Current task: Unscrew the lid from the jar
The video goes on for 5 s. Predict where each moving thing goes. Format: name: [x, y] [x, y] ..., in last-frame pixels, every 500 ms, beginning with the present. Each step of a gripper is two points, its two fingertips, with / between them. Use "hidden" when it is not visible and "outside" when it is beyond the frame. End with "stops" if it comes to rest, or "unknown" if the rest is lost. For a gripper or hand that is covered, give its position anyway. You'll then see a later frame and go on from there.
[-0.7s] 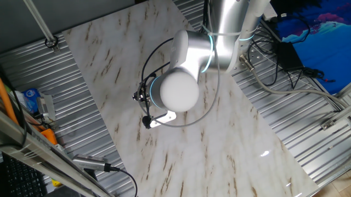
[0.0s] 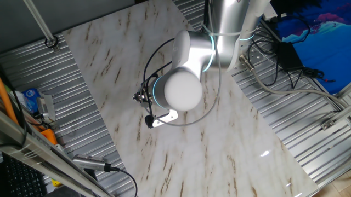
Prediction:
gripper: [154, 90]/[140, 95] [154, 90]/[140, 95] [154, 90]/[140, 95] [154, 90]/[140, 95] [156, 89]/[138, 96] [156, 88]/[138, 95] [158, 82]/[140, 89] [160, 72]/[142, 78] [157, 71]/[145, 76] [152, 73]/[150, 73] [150, 73]/[150, 73]

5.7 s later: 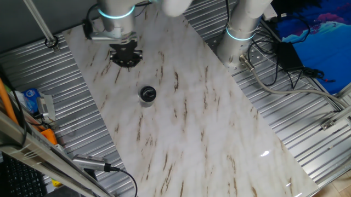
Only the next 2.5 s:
gripper: [128, 70]/[128, 70] [128, 70]/[128, 70] [128, 71]/[128, 71] [128, 70]/[128, 70] [108, 68]/[108, 68] [95, 70]/[95, 70]

